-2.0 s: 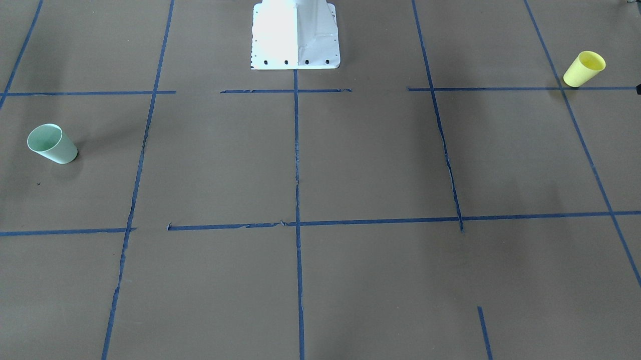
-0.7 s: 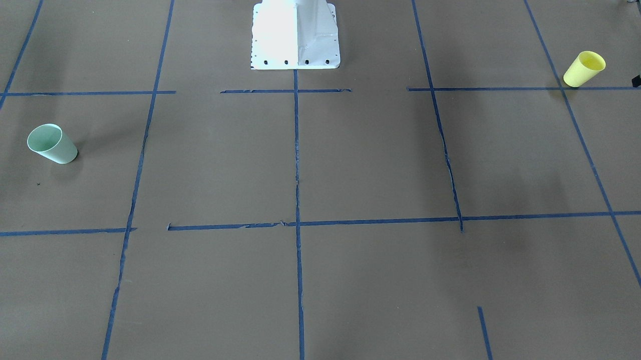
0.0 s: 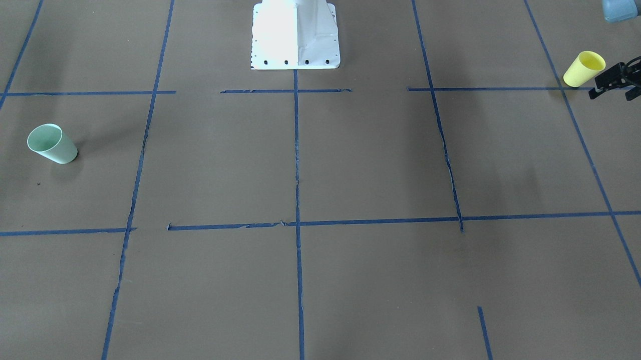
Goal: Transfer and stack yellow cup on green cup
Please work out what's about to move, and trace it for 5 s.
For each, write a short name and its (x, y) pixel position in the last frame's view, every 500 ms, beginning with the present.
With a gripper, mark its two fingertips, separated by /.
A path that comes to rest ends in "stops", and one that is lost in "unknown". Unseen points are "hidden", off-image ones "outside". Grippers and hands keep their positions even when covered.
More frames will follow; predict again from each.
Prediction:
yellow cup: (584, 69) hidden hidden (584, 69) (584, 69) (584, 69) (584, 69) (584, 69) (584, 69) (596, 69) (618, 69)
robot's left gripper: (624, 98)/(590, 97) (595, 99)/(563, 112) (577, 99)/(551, 122) (582, 88)/(569, 118) (578, 68)/(582, 98) (570, 63)/(583, 89) (567, 57)/(585, 81) (569, 56)/(589, 78) (574, 57)/(594, 78) (587, 56)/(602, 72) (614, 57)/(624, 76)

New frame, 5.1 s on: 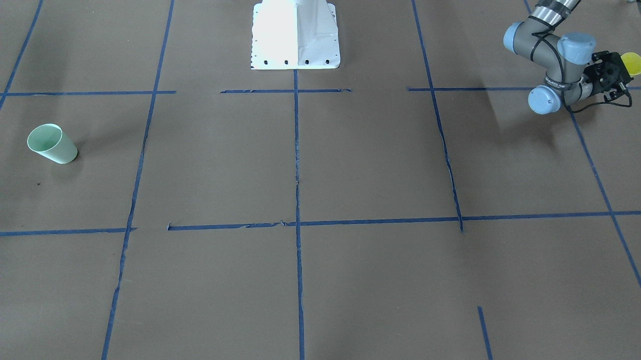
yellow cup: (621, 69) (634, 118) (584, 160) (533, 201) (472, 223) (384, 195) (336, 164) (316, 131) (298, 103) (294, 95) (290, 89)
robot's left gripper: (620, 60)/(629, 79) outside (629, 177)/(621, 200) (587, 224)/(563, 241) (484, 240)/(451, 245) (383, 217)/(355, 208) (327, 182)/(302, 167) (306, 151)/(284, 134) (302, 126)/(282, 108) (297, 118)/(278, 99) (291, 110)/(273, 91)
robot's right gripper: outside outside outside outside outside outside (68, 122)/(26, 145) (197, 117)/(159, 136) (258, 102)/(222, 117) (278, 91)/(244, 106) (282, 92)/(247, 107)

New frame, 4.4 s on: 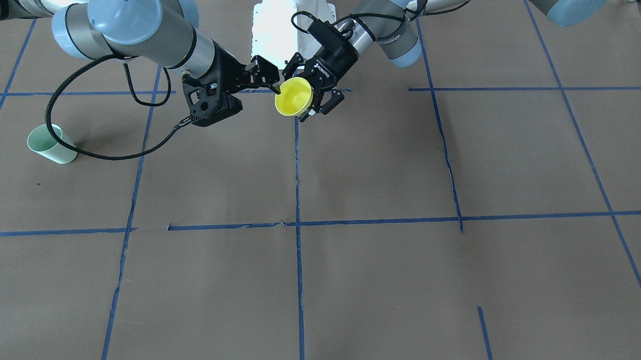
yellow cup: (294, 96) (291, 90) (287, 84) (285, 82) (284, 82) (283, 82) (277, 90) (255, 118) (180, 130) (99, 128) (72, 126)
robot's left gripper: (298, 120)/(279, 101) (292, 112)/(274, 92) (289, 108)/(271, 88) (287, 106)/(269, 86) (283, 104)/(266, 83) (285, 104)/(263, 78) (287, 104)/(263, 76) (289, 105)/(263, 78) (288, 106)/(262, 79) (293, 118)/(264, 95) (299, 124)/(268, 103)
robot's right gripper: (277, 92)/(242, 107) (281, 92)/(247, 107) (286, 87)/(253, 102) (287, 86)/(255, 100) (280, 93)/(267, 99) (275, 96)/(271, 97) (271, 102)/(269, 103) (248, 125)/(247, 126) (176, 145)/(174, 145) (80, 124)/(78, 124) (28, 114)/(27, 113)

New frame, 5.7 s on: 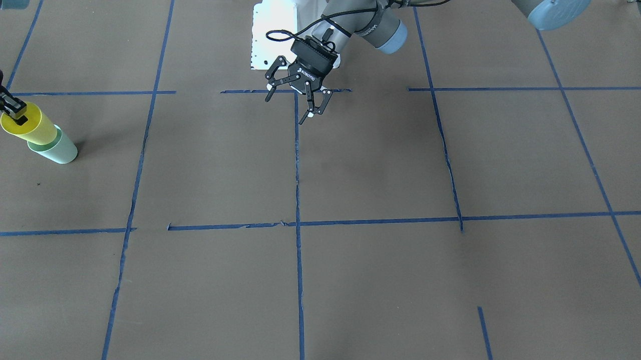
yellow cup: (32, 124) (38, 130) (43, 135) (47, 139) stops
robot's left gripper: (299, 123)/(268, 102) (299, 123)/(268, 102) (303, 127)/(273, 107) (343, 147)/(312, 132) (451, 168)/(420, 155) (562, 180)/(530, 165) (625, 174)/(590, 159) outside outside outside outside
robot's right gripper: (21, 121)/(20, 121) (28, 125)/(14, 117) (33, 122)/(2, 106) (6, 111)/outside outside outside outside outside outside outside outside

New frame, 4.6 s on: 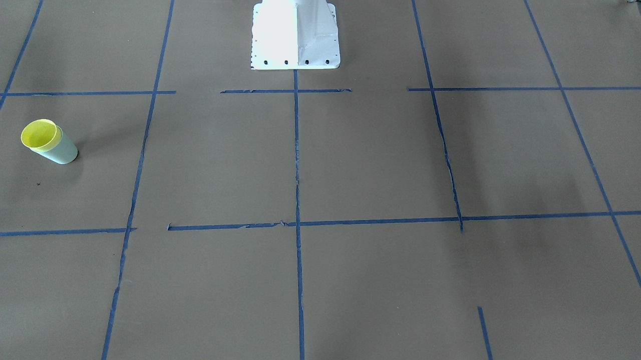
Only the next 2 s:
robot's left gripper: outside outside outside/(640, 84) stops

